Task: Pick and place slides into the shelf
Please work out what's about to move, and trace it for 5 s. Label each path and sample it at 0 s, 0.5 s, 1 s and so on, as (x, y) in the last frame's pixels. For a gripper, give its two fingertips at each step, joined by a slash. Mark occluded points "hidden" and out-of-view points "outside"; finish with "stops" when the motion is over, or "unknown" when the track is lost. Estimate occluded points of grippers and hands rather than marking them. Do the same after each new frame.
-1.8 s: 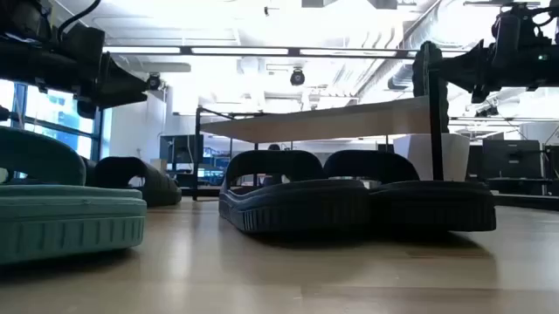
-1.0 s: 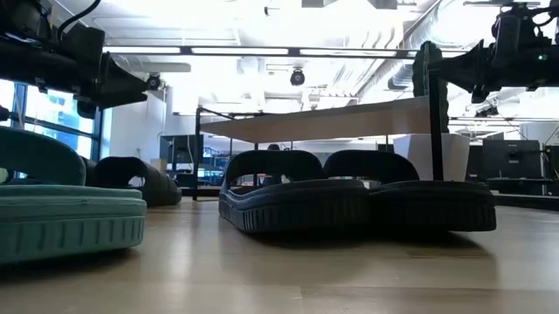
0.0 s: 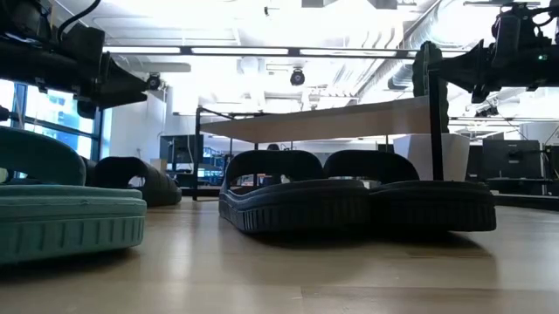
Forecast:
black slide sandal: (138, 182) (138, 182) (138, 182) (138, 182) (138, 182) (138, 182) (138, 182) (138, 182) (140, 183) (145, 183) (137, 168)
robot's left gripper: (146, 88)/(150, 79) (149, 44)/(145, 22) outside outside (158, 18)/(158, 2) (110, 89)/(106, 88) (151, 106)/(137, 106) (132, 131)/(119, 136) (141, 147)/(131, 157) (153, 153)/(147, 160) (144, 156)/(144, 156)

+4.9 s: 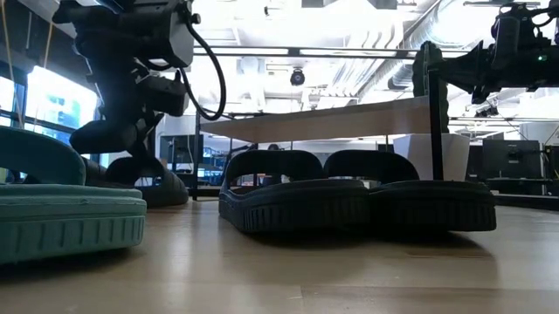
black slide sandal: (145, 183) (103, 106) (124, 37) hidden (294, 29) (309, 80) (312, 84) (306, 88) (302, 91) (303, 94) (305, 96)
robot's left gripper: (149, 156)/(149, 157) (148, 106)/(147, 106) outside outside (304, 11)/(304, 11) (317, 70)/(317, 70) (322, 74)/(322, 74) (323, 77)/(323, 77) (322, 81)/(322, 82) (323, 79)/(321, 84) (316, 82)/(313, 90)

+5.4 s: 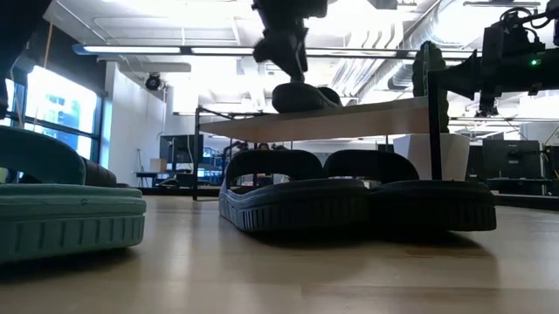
robot's left gripper: (304, 62)/(300, 71) (224, 47)/(215, 47) (179, 45)/(175, 37) (110, 100)/(103, 98) (90, 127)/(76, 128) (98, 135)/(77, 137) (107, 129)/(91, 130) (110, 103)/(113, 94) (84, 126)/(110, 125) (75, 124)/(102, 126) (76, 138)/(109, 131)

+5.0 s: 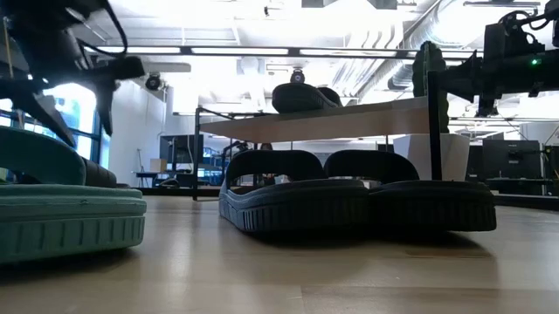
black slide sandal: (68, 180) (68, 180) (68, 180) (70, 180) (84, 174) (117, 99) (140, 45) hidden (252, 49) (259, 86) (257, 97)
robot's left gripper: (77, 137)/(109, 130) (71, 159)/(102, 153) (88, 172)/(116, 162) (105, 168)/(118, 163) (124, 159)/(125, 158) (145, 94)/(145, 94) outside outside (285, 31)/(285, 31) (283, 64)/(283, 64) (288, 79)/(288, 79)

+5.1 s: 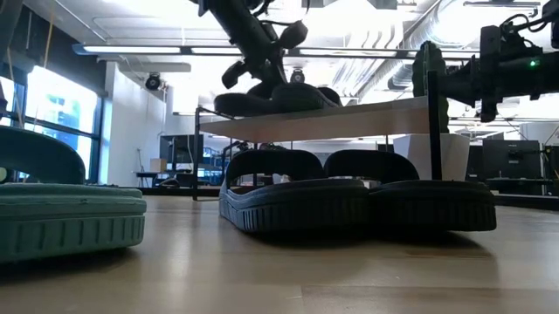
robot's left gripper: (287, 82)/(287, 82) (292, 89)/(292, 89) (292, 89)/(293, 88) (287, 94)/(293, 90) (290, 93)/(298, 88) (282, 85)/(290, 81) (289, 25)/(294, 18) outside (257, 3)/outside stops
robot's right gripper: (427, 88)/(427, 88) (427, 88)/(427, 88) (427, 88)/(427, 88) (427, 88)/(427, 88) (427, 88)/(427, 88) (427, 88)/(427, 88) (426, 74)/(426, 74) (397, 60)/(397, 60) (349, 85)/(349, 85) (340, 100)/(340, 100) (335, 101)/(335, 101)

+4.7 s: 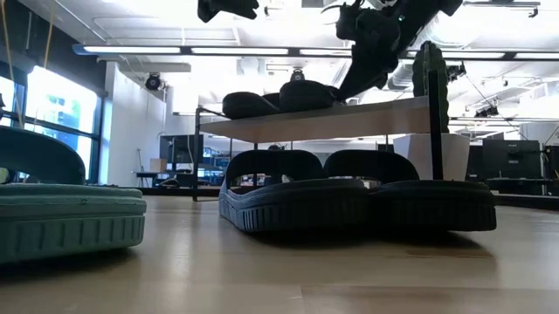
robot's left gripper: (255, 6)/outside (255, 6)/outside (255, 6)/outside (252, 7)/outside outside outside outside outside outside outside outside
robot's right gripper: (337, 100)/(337, 100) (334, 102)/(334, 102) (334, 104)/(334, 104) (351, 78)/(351, 78) outside (415, 17)/(415, 17) (415, 21)/(415, 21) stops

